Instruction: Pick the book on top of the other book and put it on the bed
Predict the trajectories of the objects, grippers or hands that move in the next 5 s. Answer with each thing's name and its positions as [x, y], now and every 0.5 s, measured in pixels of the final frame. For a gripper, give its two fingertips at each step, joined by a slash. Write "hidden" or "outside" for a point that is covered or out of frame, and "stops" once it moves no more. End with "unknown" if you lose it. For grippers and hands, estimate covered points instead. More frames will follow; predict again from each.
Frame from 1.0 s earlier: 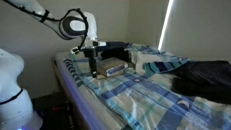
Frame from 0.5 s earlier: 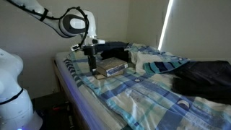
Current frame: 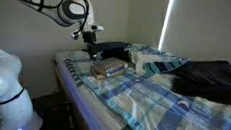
thick brown book with blue spine: [111, 67] [111, 67] [111, 67] [111, 67] [111, 67] [111, 67] [112, 68] [114, 69] [117, 72] [118, 74] [117, 75]
gripper: [96, 61]/[92, 60] [97, 52]/[92, 52] [98, 52]/[93, 52] [100, 53]/[94, 53] [103, 57]/[98, 56] [104, 59]/[103, 59] [108, 62]/[108, 62] [112, 63]/[112, 63] [116, 66]/[116, 66] [114, 69]/[114, 69] [113, 69]/[113, 69]

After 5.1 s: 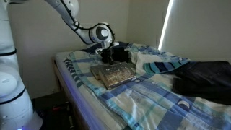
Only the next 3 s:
thick brown book with blue spine: [117, 75] [117, 78] [116, 80] [119, 81] [123, 83] stops
gripper: [113, 69]/[113, 69] [111, 72]/[111, 72] [109, 73]/[109, 73] [115, 73]/[115, 73] [120, 76]/[120, 76] [119, 75]/[119, 75] [115, 71]/[115, 71]

